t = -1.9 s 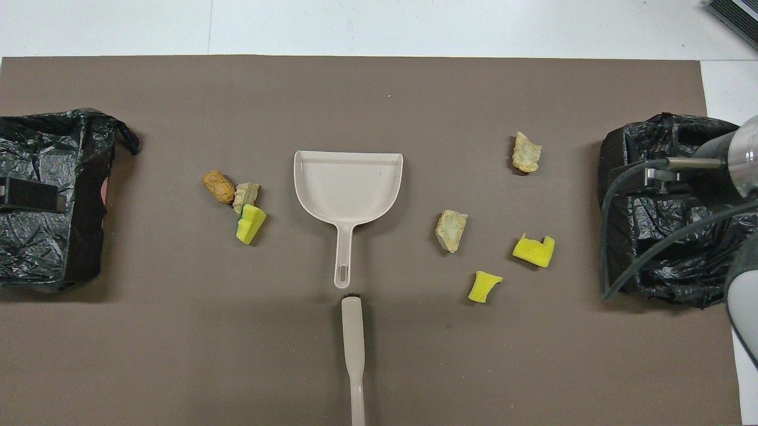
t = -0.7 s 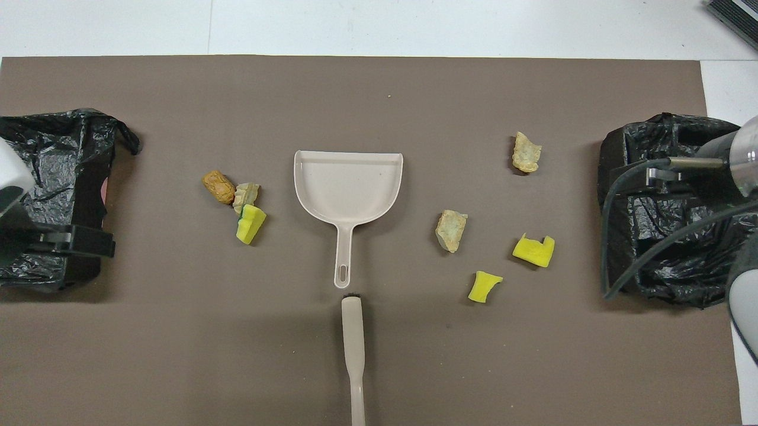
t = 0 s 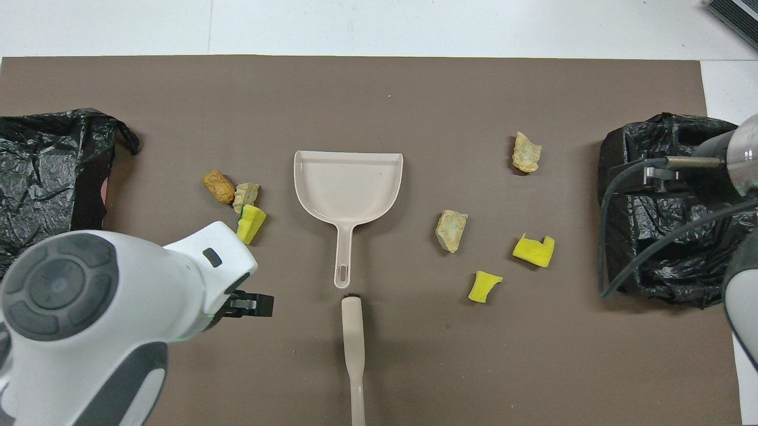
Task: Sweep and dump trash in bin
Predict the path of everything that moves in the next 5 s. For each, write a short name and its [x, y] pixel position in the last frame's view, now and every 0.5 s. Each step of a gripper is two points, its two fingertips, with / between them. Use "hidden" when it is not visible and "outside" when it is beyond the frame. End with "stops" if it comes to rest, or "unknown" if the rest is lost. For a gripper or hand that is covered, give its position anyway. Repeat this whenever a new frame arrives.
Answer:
beige hand brush: [355, 368] [355, 368] [355, 368] [355, 368] [355, 368] [355, 368] [353, 368] [344, 368] [300, 361] [247, 327] [174, 268]
robot's left gripper: [264, 308]/[204, 304] [347, 357]/[295, 354] [391, 406]/[343, 404] [386, 409]/[340, 406] [381, 402]/[343, 401] [378, 393]/[347, 393] [364, 393]/[352, 394] [340, 395]/[328, 395] [304, 393]/[291, 393] [242, 349]/[229, 349] [173, 290]/[158, 291]
robot's right gripper: [683, 195]/[611, 189] [592, 164]/[530, 160] [478, 181]/[423, 179] [412, 206]/[361, 204] [372, 221]/[325, 222] [368, 232]/[323, 236] [373, 241]/[329, 245] [376, 241]/[332, 246] [372, 240]/[335, 244] [351, 250]/[335, 252] [352, 244]/[337, 249]

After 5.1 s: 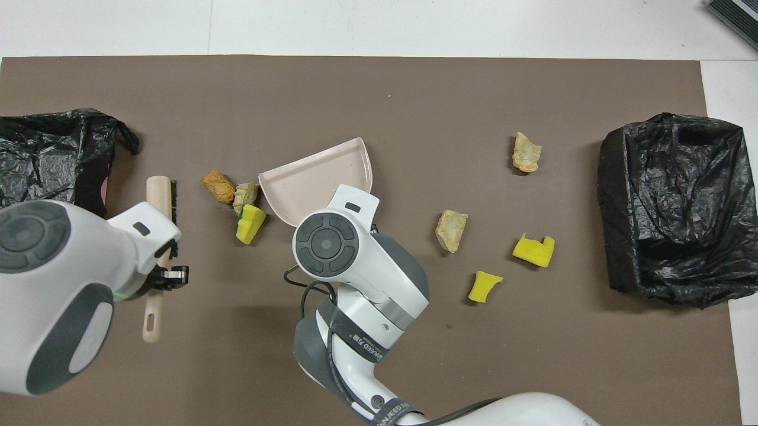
beige dustpan: [332, 201] [333, 193] [338, 193] [346, 194] [349, 194] [349, 194] [349, 197] [349, 202] [353, 205] [357, 204] [363, 200]
beige hand brush: [158, 253] [171, 219] [185, 230] [209, 229] [244, 232] [275, 236] [286, 243] [266, 265] [279, 284] [285, 284] [244, 265]
brown potato-like lump: [219, 186] [219, 186] [219, 186] [227, 186] [258, 187] [287, 190] [310, 187] [317, 186] [322, 188] [325, 189] [333, 181]
pale beige chunk: [245, 196] [245, 196] [245, 196] [251, 198] [276, 206] [294, 215] [314, 217] [315, 217] [322, 219] [335, 216] [353, 204]
yellow and green sponge piece: [250, 224] [250, 224] [250, 224] [253, 225] [271, 231] [295, 238] [312, 245] [316, 251] [325, 257] [334, 256] [340, 248]
robot's left gripper: [163, 276]/[147, 277] [182, 245]/[168, 247] [199, 254]/[187, 258] [221, 252]/[209, 255] [260, 255]/[247, 258] [301, 261]/[289, 264] [301, 237]/[289, 238] [260, 260]/[247, 262] [288, 310]/[275, 311] [313, 312]/[300, 313] [252, 287]/[238, 290]
robot's right gripper: [354, 241]/[339, 247] [374, 220]/[363, 231] [391, 205]/[384, 219] [400, 196]/[397, 211] [404, 192]/[402, 207] [404, 192]/[402, 207] [406, 190]/[406, 205] [403, 192]/[404, 207] [405, 191]/[407, 206] [407, 189]/[409, 204] [418, 179]/[421, 194]

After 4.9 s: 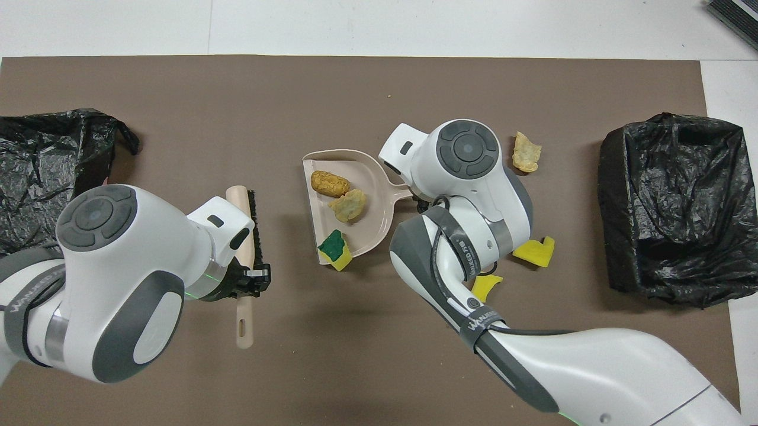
beige dustpan: [359, 202] [396, 183] [477, 173] [570, 178] [662, 188] [731, 181] [743, 175] [741, 181] [736, 189] [734, 189] [753, 176]
beige hand brush: [243, 262] [253, 289] [320, 334] [329, 342] stops
brown potato-like lump: [329, 183] [367, 163] [446, 153] [540, 156] [631, 163] [703, 153] [716, 145] [714, 150] [695, 154] [686, 155] [691, 168]
pale beige chunk: [348, 206] [387, 186] [469, 176] [563, 179] [651, 190] [720, 182] [731, 174] [728, 179] [711, 181] [666, 185] [670, 197]
yellow and green sponge piece: [335, 250] [375, 230] [460, 218] [559, 221] [644, 229] [704, 219] [705, 207] [695, 208] [685, 211] [646, 207] [646, 212]
robot's left gripper: [255, 288]/[241, 290] [262, 313]/[248, 315] [330, 358]/[317, 359] [340, 365]/[327, 366] [339, 361]/[326, 362] [334, 330]/[295, 338] [283, 273]/[239, 284] [194, 242]/[146, 249] [133, 227]/[75, 235] [105, 241]/[38, 247] [104, 244]/[37, 250]
robot's right gripper: [416, 181]/[419, 196] [460, 162]/[463, 177] [542, 149]/[546, 165] [641, 153]/[646, 169] [739, 171]/[743, 188] outside outside outside outside outside outside

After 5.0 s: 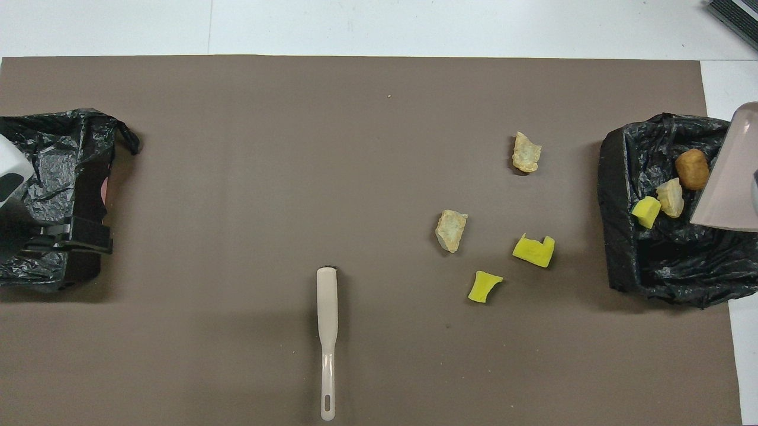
beige dustpan: [753, 175] [733, 145] [684, 122] [638, 103] [567, 88] [485, 84] [424, 93] [381, 100] [352, 121] [330, 139] [320, 151]
robot's left gripper: [104, 245]/[37, 250] [104, 244]/[37, 250] [102, 244]/[35, 250] [101, 244]/[34, 250] [99, 252]/[31, 256] [97, 252]/[28, 256] [96, 252]/[28, 256] [95, 252]/[27, 256] [93, 251]/[25, 256] [86, 250]/[17, 256] [80, 243]/[12, 250]
robot's right gripper: outside outside outside [722, 128]/[707, 146] [616, 134]/[599, 147] [510, 124]/[493, 131] [431, 141]/[416, 143] [389, 144]/[374, 144] [360, 161]/[344, 161] [340, 190]/[325, 191] [326, 203]/[311, 203]

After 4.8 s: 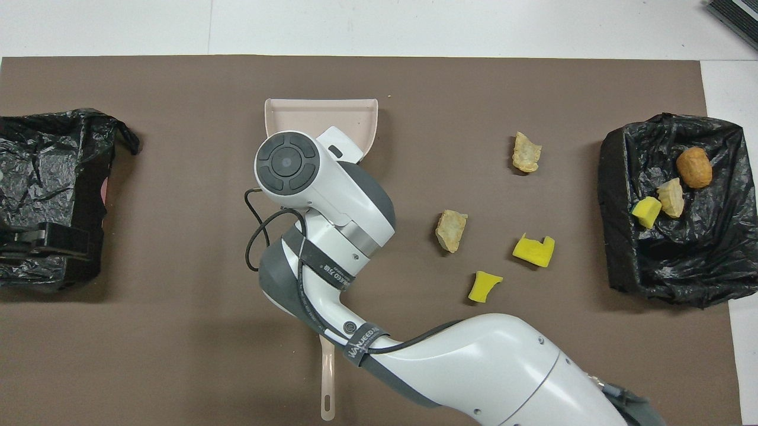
beige dustpan: [321, 148] [320, 155] [321, 161] stops
beige hand brush: [327, 338] [327, 338] [327, 338] [327, 338] [327, 338] [327, 338] [327, 338] [327, 338] [327, 338] [327, 338] [361, 330]
robot's left gripper: [85, 250]/[17, 256] [91, 227]/[24, 233] [95, 224]/[28, 230] [94, 222]/[28, 229] [132, 162]/[75, 175] [234, 146]/[184, 158] [314, 164]/[269, 174] [342, 197]/[298, 202] [344, 210]/[301, 213] [339, 211]/[303, 213] [328, 211]/[313, 211]
robot's right gripper: [331, 196]/[315, 196] [329, 202]/[313, 202] [333, 198]/[315, 199] [354, 177]/[309, 173] [385, 247]/[334, 244] [400, 322]/[352, 322] [386, 364]/[340, 365] [360, 380]/[319, 381] [347, 377]/[315, 378] [336, 375]/[324, 376] [366, 372]/[353, 371]

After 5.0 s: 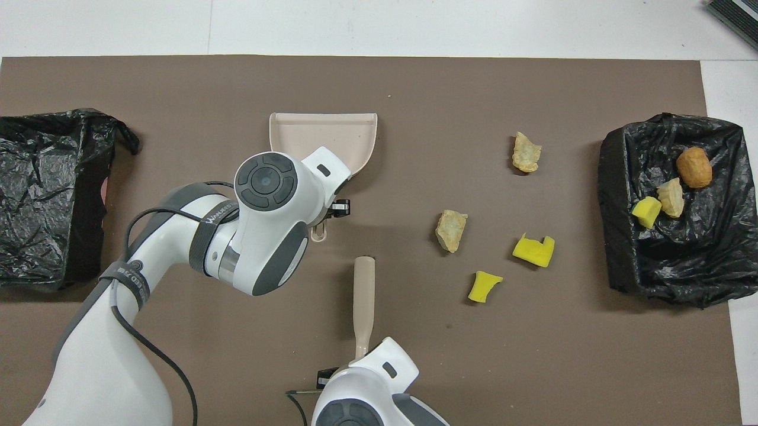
beige dustpan: [322, 163] [319, 145] [299, 174] [299, 216] [306, 231] [313, 239] [323, 246] [324, 244] stops
beige hand brush: [362, 330] [426, 322] [483, 309] [523, 304] [538, 302] [522, 288] [470, 261] [414, 268] [375, 289] [371, 301] [431, 293]
pale beige chunk: [450, 230] [450, 230] [450, 230] [450, 230] [450, 230] [450, 230] [437, 225] [396, 231] [368, 238] [357, 240] [354, 239]
notched yellow sponge piece: [534, 251] [534, 251] [534, 251] [534, 251] [534, 251] [515, 239] [467, 213] [411, 210] [356, 228] [318, 245] [316, 244]
small yellow sponge scrap: [483, 285] [483, 285] [483, 285] [483, 285] [483, 285] [484, 285] hidden [441, 262] stops
robot's left gripper: [327, 210]/[313, 211] [304, 201]/[291, 195] [234, 200]/[225, 187] [221, 237]/[218, 222] [233, 247]/[231, 231] [238, 254]/[236, 238] [255, 267]/[251, 253] stops
robot's right gripper: [368, 372]/[355, 371] [419, 363]/[407, 360] [476, 345]/[463, 339] [511, 340]/[499, 333] [541, 345]/[529, 337] [516, 326]/[504, 320] [464, 296]/[452, 291] [412, 299]/[400, 296] [373, 338]/[361, 338] [384, 348]/[370, 350] [441, 339]/[427, 341]

